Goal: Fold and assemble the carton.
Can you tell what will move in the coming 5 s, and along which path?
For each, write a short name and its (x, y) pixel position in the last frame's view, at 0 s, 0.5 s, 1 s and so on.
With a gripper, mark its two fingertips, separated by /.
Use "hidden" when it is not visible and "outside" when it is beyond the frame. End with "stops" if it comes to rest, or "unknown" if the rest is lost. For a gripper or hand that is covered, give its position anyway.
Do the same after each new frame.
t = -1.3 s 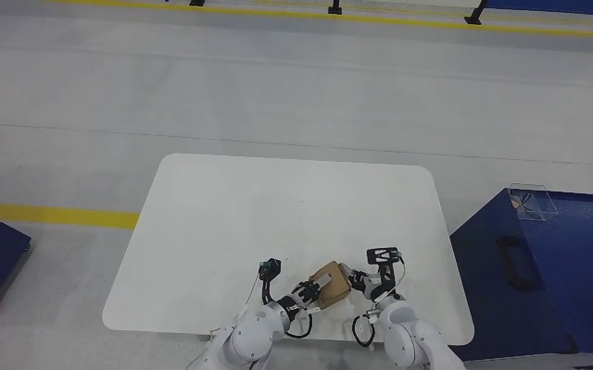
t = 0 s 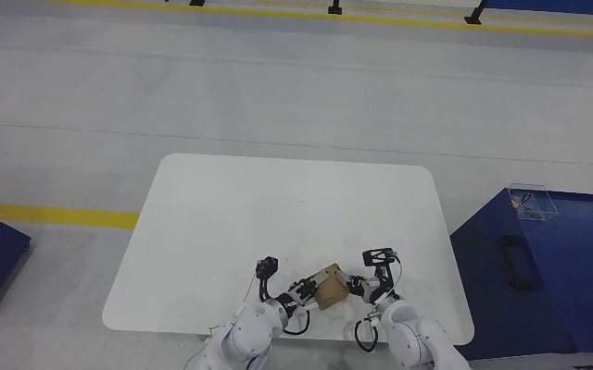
brown cardboard carton: (328, 286) (325, 286) (321, 287) (318, 288) (314, 278) (311, 268) (309, 266) (310, 267) stops
robot's left gripper: (302, 290)/(326, 272) (302, 273)/(335, 280) (304, 271)/(343, 312) (293, 269)/(328, 313) (305, 275)/(325, 302) (295, 264)/(313, 271) (280, 266)/(299, 259) (280, 251)/(325, 277) (316, 266)/(318, 267) (315, 263)/(315, 264) (311, 264)/(312, 264)
robot's right gripper: (335, 272)/(379, 266) (340, 262)/(383, 260) (343, 263)/(386, 262) (328, 266)/(369, 259) (335, 265)/(376, 261) (359, 243)/(399, 248) (351, 252)/(391, 254) (344, 259)/(385, 259) stops

